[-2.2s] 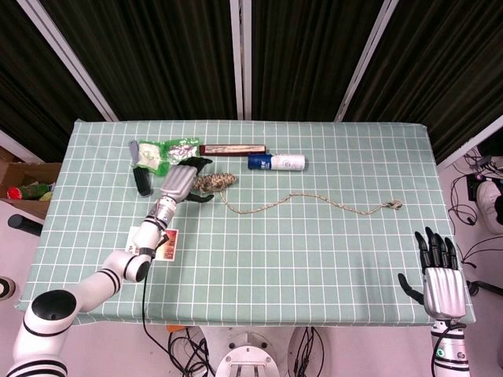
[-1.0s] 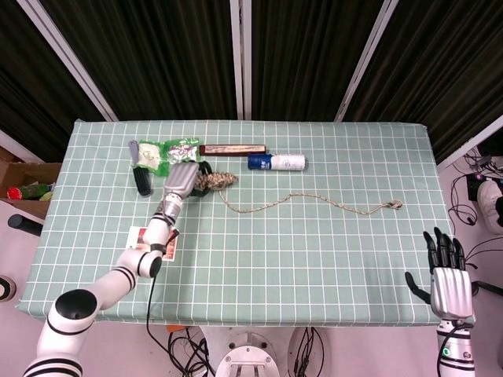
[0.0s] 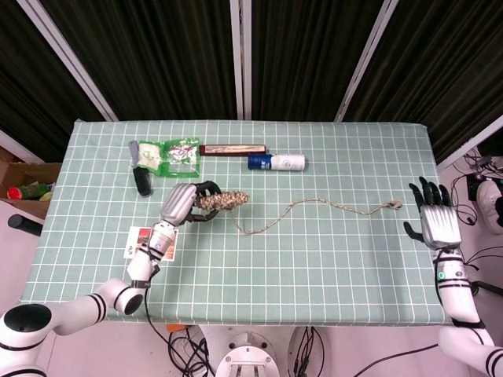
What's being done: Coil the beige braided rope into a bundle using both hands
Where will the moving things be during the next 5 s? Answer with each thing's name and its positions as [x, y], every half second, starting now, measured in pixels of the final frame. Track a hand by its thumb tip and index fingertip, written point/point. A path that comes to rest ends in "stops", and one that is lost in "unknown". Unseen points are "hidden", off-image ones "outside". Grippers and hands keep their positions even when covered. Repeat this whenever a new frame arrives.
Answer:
beige braided rope: [269, 207] [270, 210] [267, 210] [265, 210] [265, 210] [264, 208] [261, 203] [256, 196] [268, 204] [280, 221] [269, 224]
left robot hand: [218, 210]/[220, 193] [221, 215]/[223, 198] [221, 215]/[223, 199] [220, 214]/[222, 197] [221, 215]/[224, 198] [220, 212]/[222, 194] [218, 205]/[218, 188] [227, 196]/[227, 178] [260, 214]/[262, 194] [271, 242]/[279, 219] [252, 241]/[259, 213]
right robot hand: [406, 222]/[410, 184] [399, 213]/[401, 190] [390, 209]/[391, 195] [388, 207]/[388, 200] [388, 207]/[389, 202] [387, 206]/[389, 201] [383, 201]/[388, 197] [338, 210]/[342, 206] [284, 202]/[288, 196] [279, 164]/[284, 159] [319, 162]/[324, 159]

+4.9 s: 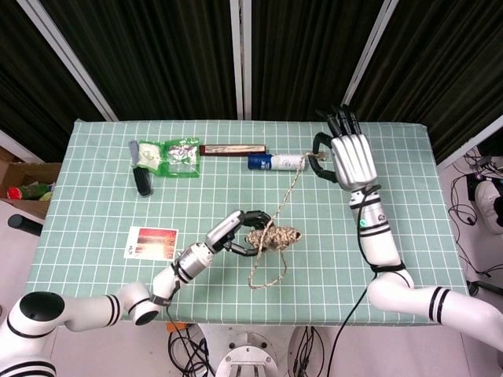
beige braided rope: [277, 232] [242, 196] [221, 178] [212, 174] [223, 190] [249, 220] [262, 245] [265, 266] [248, 226] [232, 191] [235, 195]
left robot hand: [259, 251]/[270, 221] [222, 208]/[220, 183] [196, 182]/[187, 159] [185, 173]/[176, 150] [202, 191]/[197, 169] [239, 229]/[241, 206] [253, 263]/[260, 237] [248, 286]/[262, 256] [228, 244]/[234, 212] [215, 204]/[210, 177] [223, 204]/[218, 181]
right robot hand: [310, 156]/[315, 153] [340, 191]/[344, 187] [346, 222]/[350, 219] [335, 248]/[339, 244] [303, 242]/[307, 237] [257, 207]/[261, 201] [243, 178]/[247, 172] [270, 179]/[274, 174] [302, 203]/[306, 199] [315, 233]/[319, 228] [297, 246]/[301, 241]

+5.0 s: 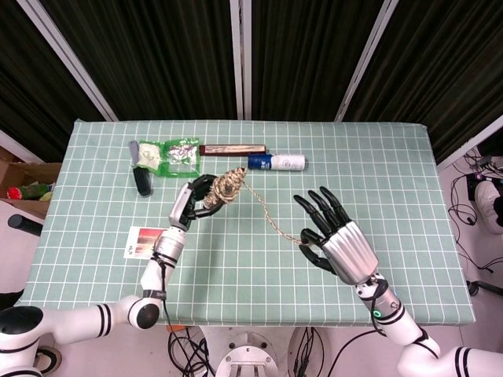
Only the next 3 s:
beige braided rope: [234, 193] [239, 212] [262, 222] [258, 234] [254, 230] [241, 213] [238, 207]
left robot hand: [222, 203]/[217, 179] [234, 229]/[233, 203] [245, 243]/[247, 219] [247, 250]/[251, 222] [242, 247]/[250, 216] [231, 230]/[234, 198] [228, 224]/[230, 192]
right robot hand: [301, 246]/[305, 241] [245, 241]/[244, 234] [206, 224]/[205, 216] [226, 196]/[228, 190] [248, 191]/[252, 186] [261, 207]/[265, 202] [268, 218]/[271, 213]

